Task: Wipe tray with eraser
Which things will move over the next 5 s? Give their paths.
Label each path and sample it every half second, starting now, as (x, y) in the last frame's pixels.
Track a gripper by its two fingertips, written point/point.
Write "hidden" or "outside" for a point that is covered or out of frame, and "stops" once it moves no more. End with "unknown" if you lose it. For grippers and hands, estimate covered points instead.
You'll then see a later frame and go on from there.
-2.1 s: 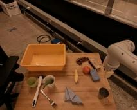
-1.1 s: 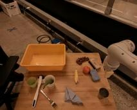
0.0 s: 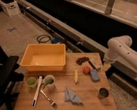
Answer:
robot's right gripper: (104, 72)/(104, 61) (100, 67)/(101, 57) (98, 64)/(100, 54) (98, 63)/(100, 54) (97, 62)/(100, 53) (96, 63)/(100, 55) (96, 66)/(100, 59) (96, 69)/(99, 62) (95, 69)/(98, 63) (93, 69)/(96, 62) (92, 69)/(95, 62)

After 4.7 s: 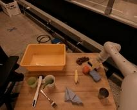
whiteboard eraser: (94, 65) (94, 65) (94, 65) (94, 65) (94, 65) (94, 65) (94, 64) (93, 60) (86, 56) (76, 56) (72, 56)
robot's right gripper: (92, 69)/(95, 62) (92, 69)/(95, 62) (92, 69)/(96, 62) (93, 66)/(97, 59) (93, 67)/(96, 60) (94, 69)/(97, 62) (96, 67)/(97, 66) (97, 63)/(97, 62) (90, 57)/(90, 57) (77, 58)/(77, 57) (77, 58)/(77, 57)

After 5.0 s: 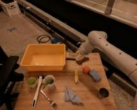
whiteboard eraser: (72, 56) (68, 55) (54, 54) (42, 53) (44, 54) (43, 54) (43, 56) (43, 58) (45, 59) (48, 60) (50, 59)
robot's right gripper: (77, 58)/(77, 57) (72, 56)/(72, 55) (58, 55)/(58, 54) (47, 54)/(47, 53) (48, 54)/(48, 54) (48, 54)/(48, 54) (48, 56)/(47, 55) (47, 57)/(47, 57) (49, 59)/(49, 58) (52, 60)/(52, 59) (53, 58)/(53, 58)

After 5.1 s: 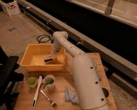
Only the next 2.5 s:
whiteboard eraser: (50, 59) (47, 60) (48, 60) (50, 59) (46, 58) (44, 60)
robot's right gripper: (53, 58)/(53, 57) (50, 60)/(49, 59) (50, 61)/(50, 61) (54, 59)/(54, 58) (50, 58)/(50, 57) (48, 60)/(48, 59)

